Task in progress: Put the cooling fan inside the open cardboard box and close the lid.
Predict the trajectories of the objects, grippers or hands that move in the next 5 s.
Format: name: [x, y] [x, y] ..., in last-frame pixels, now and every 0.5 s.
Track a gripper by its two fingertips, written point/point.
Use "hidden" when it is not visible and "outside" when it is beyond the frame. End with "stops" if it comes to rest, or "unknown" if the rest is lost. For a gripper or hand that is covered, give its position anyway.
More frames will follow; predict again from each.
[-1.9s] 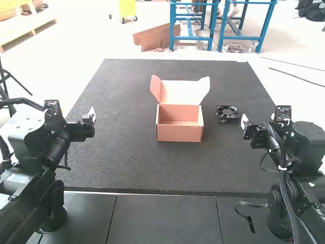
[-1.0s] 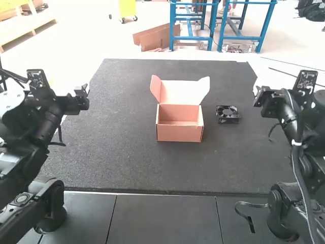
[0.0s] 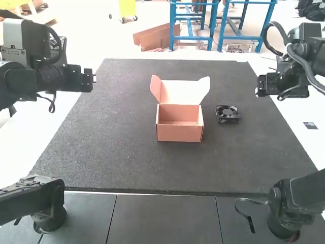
black cooling fan: [227, 114] [227, 114] [227, 114] [227, 114] [227, 114] [227, 114] [227, 114] [227, 114] [229, 114] [230, 95] [224, 77]
robot's left gripper: [65, 79]/[95, 79] [75, 83]/[103, 84] [78, 80]/[105, 81] [78, 80]/[105, 81] [78, 81]/[105, 82] [78, 81]/[105, 82] [78, 81]/[105, 83] [78, 82]/[105, 83] [77, 84]/[105, 85] [77, 86]/[104, 88] [76, 91]/[103, 94]
robot's right gripper: [260, 96]/[286, 95] [249, 111]/[270, 113] [245, 105]/[264, 106] [236, 109]/[254, 110] [235, 112]/[253, 113] [235, 110]/[252, 111] [235, 107]/[252, 107] [237, 115]/[252, 115] [239, 115]/[239, 115] [240, 113]/[240, 113] [232, 73]/[232, 73]

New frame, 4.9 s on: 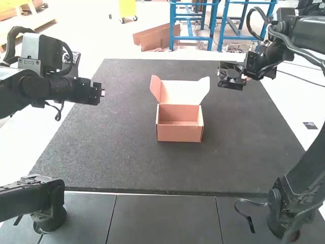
black cooling fan: [231, 76] [196, 80] [179, 95] [178, 116] [175, 126] stops
robot's left gripper: [76, 90]/[103, 93] [76, 91]/[104, 94] [77, 91]/[104, 94] [77, 89]/[104, 92] [84, 73]/[110, 76] [114, 76]/[136, 78] [120, 76]/[141, 79] [127, 75]/[147, 78] [144, 76]/[163, 78] stops
robot's right gripper: [241, 76]/[241, 76] [206, 82]/[206, 82] [190, 97]/[190, 97] [192, 113]/[192, 113] [172, 81]/[189, 90] [202, 67]/[221, 67] [201, 69]/[219, 70] [196, 73]/[211, 75] [200, 74]/[205, 75] [201, 81]/[204, 82] [202, 74]/[206, 74]

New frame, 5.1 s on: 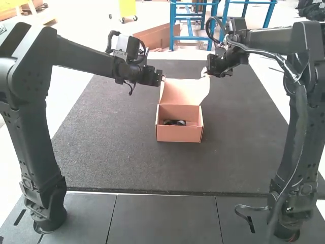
cardboard box with hinged lid: [181, 109] [181, 109] [181, 109] [181, 109] [181, 109] [181, 108] [181, 108] [180, 109] [180, 112] [180, 116] [180, 117]
robot's left gripper: [144, 77]/[164, 78] [144, 76]/[164, 78] [144, 76]/[164, 78] [145, 76]/[164, 77] [144, 76]/[164, 78] [144, 79]/[163, 81] [141, 78]/[161, 80] [141, 88]/[161, 90] [139, 95]/[158, 97] [137, 107]/[156, 110] [128, 73]/[149, 76]
robot's right gripper: [203, 74]/[207, 75] [204, 76]/[208, 77] [205, 77]/[207, 77] [206, 79]/[206, 79] [205, 80]/[205, 80] [205, 81]/[205, 81] [204, 88]/[204, 88] [202, 93]/[202, 93] [198, 104]/[198, 104] [202, 116]/[202, 116] [203, 84]/[224, 84]

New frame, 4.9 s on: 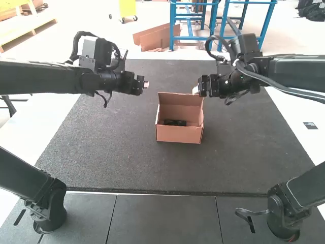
robot's left gripper: [126, 81]/[148, 84] [138, 65]/[159, 69] [152, 80]/[171, 84] [150, 95]/[169, 100] [149, 107]/[167, 114] [129, 45]/[153, 50] [101, 39]/[129, 43] [83, 75]/[112, 79] [85, 104]/[111, 107] [59, 111]/[87, 109] [61, 112]/[90, 112]
robot's right gripper: [195, 92]/[216, 91] [226, 77]/[249, 78] [229, 86]/[252, 85] [232, 86]/[254, 84] [231, 89]/[253, 87] [228, 77]/[250, 76] [238, 50]/[265, 44] [251, 80]/[281, 78] [246, 105]/[274, 104] [247, 115]/[274, 113] [246, 118]/[273, 117]

